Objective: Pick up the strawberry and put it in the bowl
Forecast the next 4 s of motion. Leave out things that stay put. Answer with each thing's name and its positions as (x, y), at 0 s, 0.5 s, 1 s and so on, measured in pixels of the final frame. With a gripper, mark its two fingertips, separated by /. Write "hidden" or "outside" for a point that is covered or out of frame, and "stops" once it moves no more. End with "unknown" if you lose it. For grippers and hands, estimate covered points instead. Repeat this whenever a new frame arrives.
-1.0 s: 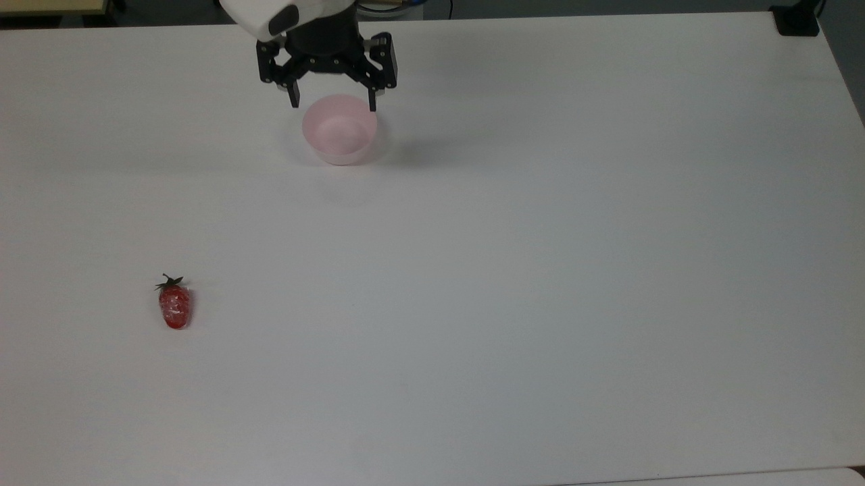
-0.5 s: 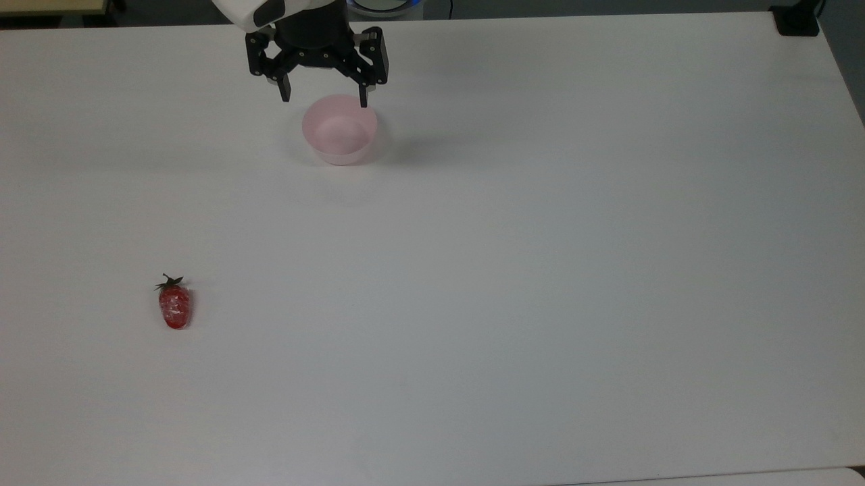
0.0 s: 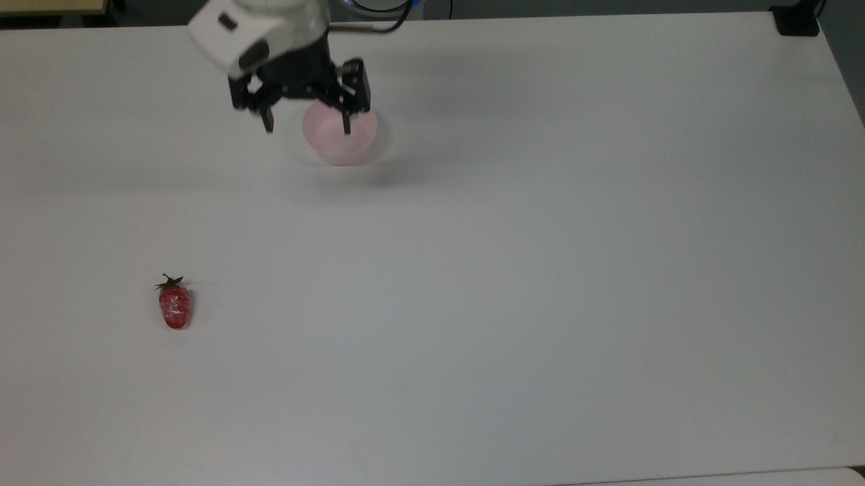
red strawberry: (174, 302) (174, 302) (174, 302) (174, 302) (176, 305) (193, 227) (273, 145) (333, 122) (328, 136)
gripper: (271, 128)/(342, 129) (189, 238)/(258, 236) (158, 295)/(224, 296) (153, 307)/(201, 308) (162, 311)/(192, 311) (116, 267)/(153, 270) (267, 143)/(301, 137) (325, 133)/(357, 124) (306, 141)/(365, 131)

